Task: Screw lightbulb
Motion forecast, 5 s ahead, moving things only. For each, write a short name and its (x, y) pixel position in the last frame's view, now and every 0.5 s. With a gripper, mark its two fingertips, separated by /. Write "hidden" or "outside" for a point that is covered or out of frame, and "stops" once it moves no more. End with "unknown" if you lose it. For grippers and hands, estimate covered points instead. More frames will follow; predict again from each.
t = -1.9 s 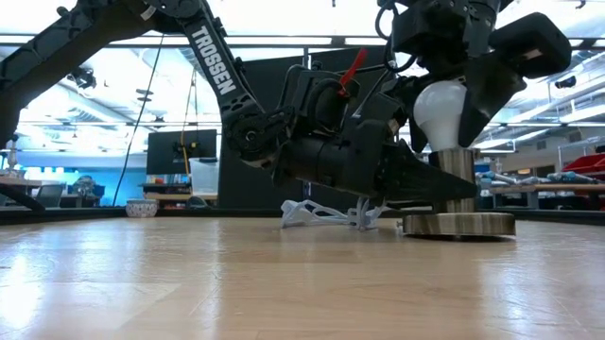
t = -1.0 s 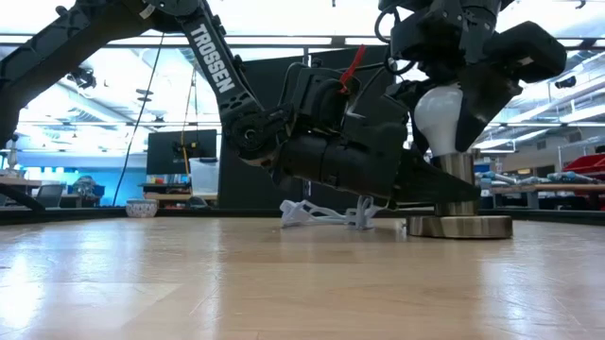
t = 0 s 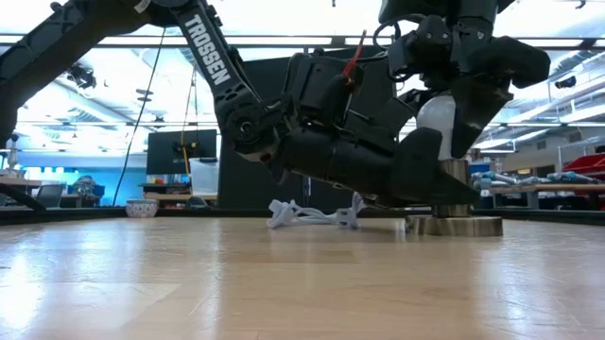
white lightbulb: (441, 125) (438, 128) (431, 130) (426, 131) (422, 132) (418, 132) (427, 124) (436, 116) (441, 111) stops
brushed metal lamp base: (454, 203) (447, 204) (436, 204) (431, 204) (427, 204) (423, 204) (433, 202) (443, 200) stops
bundled white power cord: (316, 213) (304, 214) (289, 214) (283, 214) (279, 214) (275, 214) (293, 214) (311, 214) (322, 214) stops
robot's left gripper: (449, 209)/(464, 209) (438, 210)/(456, 209) (426, 205)/(447, 204) (413, 201)/(434, 199) (410, 197)/(431, 195) (416, 201)/(437, 200) (448, 209)/(466, 208) (466, 212)/(472, 207) (463, 210)/(459, 204) (459, 210)/(450, 203) (460, 210)/(452, 202)
robot's right gripper: (460, 156)/(431, 160) (452, 158)/(432, 161) (438, 158)/(428, 162) (417, 156)/(421, 162) (409, 155)/(418, 162) (409, 146)/(406, 157) (443, 137)/(415, 149) (462, 142)/(412, 145) (465, 139)/(407, 140) (458, 153)/(402, 149) (482, 154)/(423, 152)

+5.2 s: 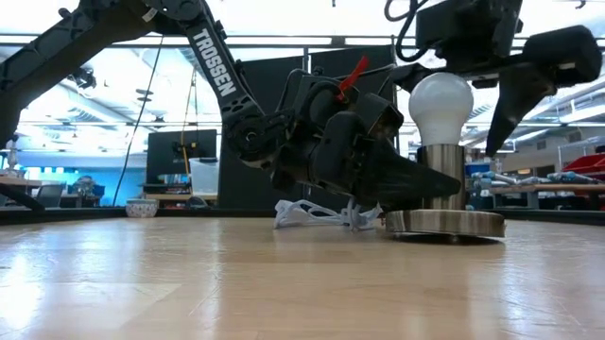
robot's right gripper: (486, 154)/(427, 149) (466, 134)/(405, 130) (457, 130)/(400, 127) (457, 130)/(402, 128) (461, 131)/(407, 133) (458, 126)/(406, 136) (461, 140)/(411, 150) (460, 140)/(409, 149) (458, 141)/(409, 149) (453, 141)/(410, 149) (457, 144)/(420, 153)

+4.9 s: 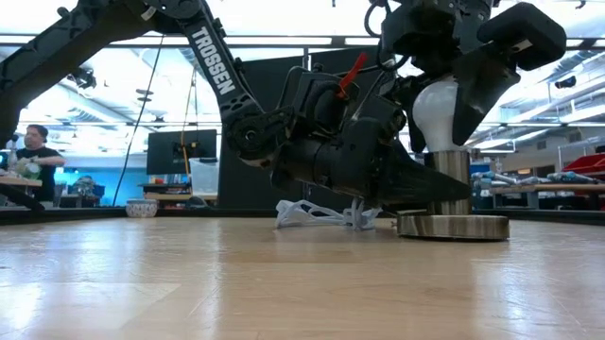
white lightbulb: (442, 113) (446, 119) (445, 124) (439, 128) (432, 130) (430, 130) (430, 130) (430, 130) (430, 130) (433, 130) (438, 128)
brushed metal lamp base: (451, 201) (453, 203) (450, 203) (444, 204) (434, 204) (432, 204) (432, 204) (432, 204) (433, 204) (435, 204) (441, 204)
bundled white power cord: (327, 214) (323, 214) (313, 214) (300, 214) (286, 214) stops
robot's left gripper: (463, 211)/(462, 206) (456, 216)/(463, 213) (448, 217)/(462, 216) (437, 214)/(455, 214) (426, 206)/(447, 206) (427, 208)/(448, 208) (428, 208)/(449, 208) (429, 208)/(450, 209) (429, 209)/(450, 209) (428, 211)/(449, 211) (438, 219)/(458, 220)
robot's right gripper: (455, 142)/(418, 151) (463, 150)/(430, 157) (460, 155)/(436, 162) (449, 157)/(437, 165) (428, 156)/(427, 166) (425, 155)/(421, 165) (425, 149)/(419, 162) (425, 140)/(418, 154) (433, 128)/(424, 143) (451, 95)/(443, 111) (462, 106)/(455, 116)

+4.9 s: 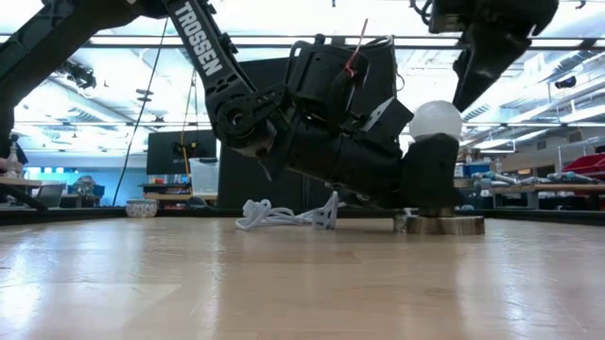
white lightbulb: (436, 128) (440, 124) (421, 119) (409, 115) (396, 113) (384, 110) (383, 110) (384, 110) (403, 110) stops
brushed metal lamp base: (439, 204) (444, 203) (428, 202) (423, 201) (411, 199) (399, 196) (397, 197) (397, 197) (412, 201) stops
bundled white power cord: (286, 214) (289, 215) (278, 215) (274, 214) (270, 215) stops
robot's left gripper: (436, 216)/(456, 217) (448, 222)/(468, 227) (426, 224)/(443, 225) (430, 222)/(447, 222) (401, 213)/(413, 210) (403, 221)/(413, 218) (403, 228)/(412, 227) (405, 229)/(412, 229) (419, 239)/(428, 240) (418, 242)/(427, 245) (418, 243)/(427, 245)
robot's right gripper: (463, 103)/(454, 114) (476, 122)/(472, 132) (463, 98)/(467, 114) (423, 95)/(436, 112) (404, 91)/(420, 110) (376, 58)/(392, 88) (383, 60)/(396, 83) (378, 39)/(379, 69) (380, 61)/(381, 89) (388, 62)/(379, 83) (395, 87)/(379, 100)

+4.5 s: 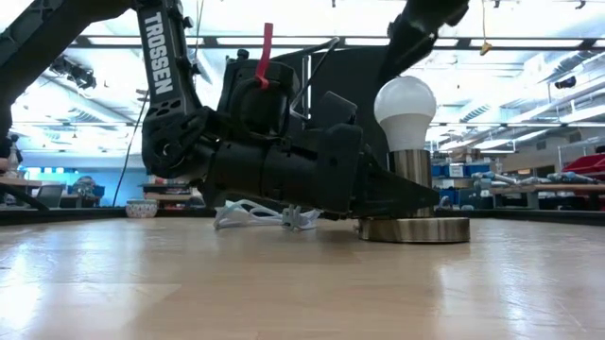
robot's right gripper: (388, 62)/(379, 83) (395, 87)/(379, 100) (398, 104)/(378, 118) (409, 126)/(385, 135) (410, 144)/(387, 150) stops

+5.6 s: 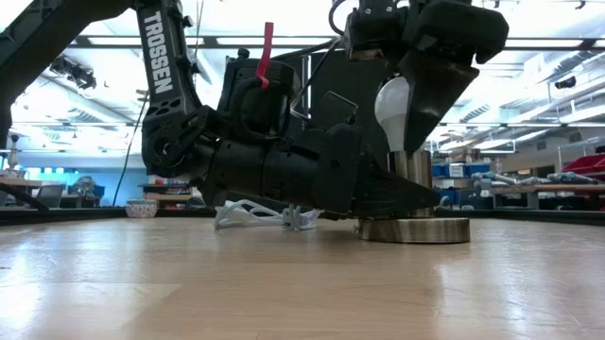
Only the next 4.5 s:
white lightbulb: (405, 110) (405, 111) (405, 111) (405, 111) (404, 113) (403, 117) (399, 120) (397, 122) stops
brushed metal lamp base: (413, 202) (413, 202) (413, 202) (413, 202) (411, 201) (405, 201) (398, 202) (396, 202) stops
bundled white power cord: (267, 215) (267, 215) (267, 215) (267, 215) (266, 215) (263, 215) (258, 215) (255, 215) stops
robot's left gripper: (418, 244)/(427, 246) (418, 244)/(427, 246) (418, 244)/(427, 246) (416, 243)/(426, 246) (412, 242)/(424, 243) (402, 239)/(417, 241) (395, 237)/(411, 239) (391, 236)/(409, 238) stops
robot's right gripper: (408, 150)/(392, 156) (407, 152)/(391, 158) (404, 152)/(391, 157) (403, 152)/(395, 158) (402, 153)/(397, 158) (398, 155)/(401, 160) (389, 156)/(400, 162) (382, 156)/(403, 164) (375, 157)/(402, 166) (373, 156)/(402, 166)

